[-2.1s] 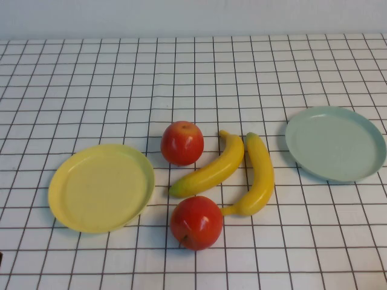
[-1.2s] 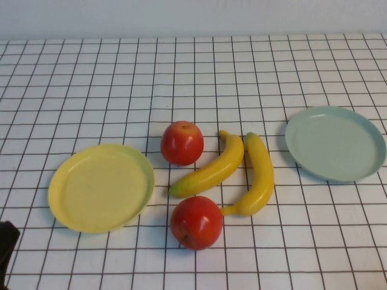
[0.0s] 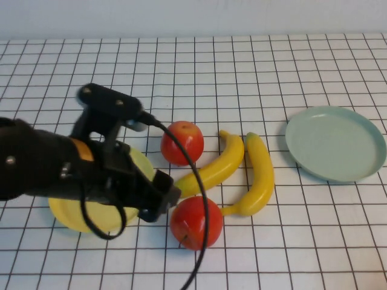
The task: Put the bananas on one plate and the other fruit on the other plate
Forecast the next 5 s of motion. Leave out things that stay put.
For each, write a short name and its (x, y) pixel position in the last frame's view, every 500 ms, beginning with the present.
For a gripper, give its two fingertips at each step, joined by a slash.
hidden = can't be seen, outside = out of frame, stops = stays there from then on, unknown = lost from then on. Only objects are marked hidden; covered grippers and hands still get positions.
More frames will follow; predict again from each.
large red apple: (197, 222) (197, 223) (198, 219) (186, 214) (92, 164) (74, 169) (84, 156) (86, 131) (84, 173) (88, 185) (83, 184)
robot's left gripper: (132, 176)/(171, 197) (179, 204)/(211, 229) (183, 205)/(214, 230) (180, 196)/(207, 220) (76, 139)/(112, 152) (58, 165)/(92, 171) (68, 153)/(104, 162) (65, 117)/(103, 126) (65, 170)/(102, 178) (62, 152)/(102, 163) (63, 181)/(104, 187)

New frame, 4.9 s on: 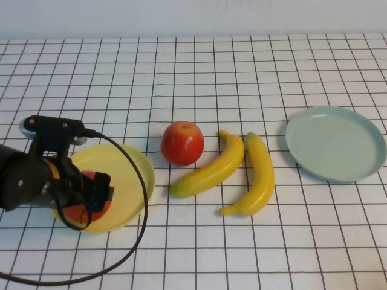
large red apple: (85, 196) (74, 134) (91, 155) (90, 192) (94, 187) (96, 187) (93, 200) stops
small red apple: (182, 143) (182, 143) (182, 143) (182, 143) (182, 143) (182, 143) (182, 143) (182, 143) (182, 143) (185, 142) (193, 140)
robot's left gripper: (65, 188)/(105, 195) (45, 129)/(90, 140) (69, 153)/(109, 165) (73, 213)/(110, 220) (68, 186)/(107, 192) (60, 168)/(102, 177) (81, 121)/(127, 132) (152, 133)/(190, 136) (165, 124)/(200, 125) (169, 142)/(201, 147) (174, 147)/(205, 154)

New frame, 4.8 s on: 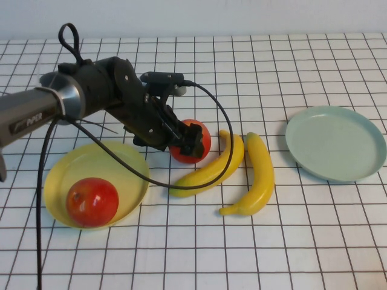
small red apple: (189, 141) (198, 138) (162, 141) (127, 143) (111, 153) (124, 168) (122, 164) (118, 161) stops
robot's left gripper: (171, 148)/(202, 155) (179, 145)/(208, 152) (185, 133)/(211, 140) (120, 122)/(151, 128) (87, 172)/(121, 169) (70, 143)/(106, 144) (53, 131)/(54, 131) (12, 183)/(12, 183) outside outside outside

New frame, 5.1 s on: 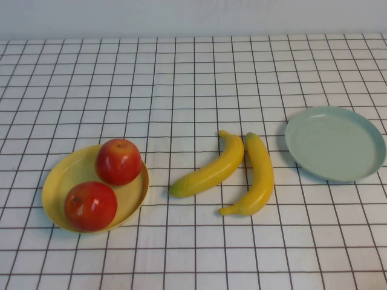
yellow banana: (258, 178) (258, 178) (258, 178) (258, 178) (258, 178) (258, 178) (258, 178) (286, 151) (314, 124) (338, 125) (359, 145)
yellow banana: (215, 169) (215, 169) (215, 169) (215, 169) (215, 169) (215, 169) (215, 169) (209, 172) (203, 176) stops
robot's right gripper: outside outside outside outside outside (323, 176)/(323, 176) (249, 172)/(280, 167) (254, 182)/(280, 177) (274, 140)/(291, 135) (365, 119)/(384, 116) (346, 144)/(372, 140)

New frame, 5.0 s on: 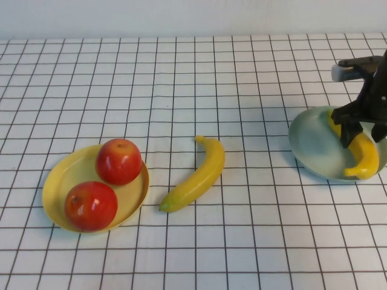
yellow banana: (200, 177) (200, 177) (200, 177) (202, 175) (218, 161) (276, 154) (333, 147) stops
robot's right gripper: (346, 144)/(372, 140) (271, 93)/(298, 91) (208, 146)/(235, 144) (202, 164)/(228, 163) (209, 123)/(226, 121) (297, 101)/(314, 98) (323, 129)/(339, 124) (319, 127)/(337, 122) (308, 38)/(309, 38) outside outside

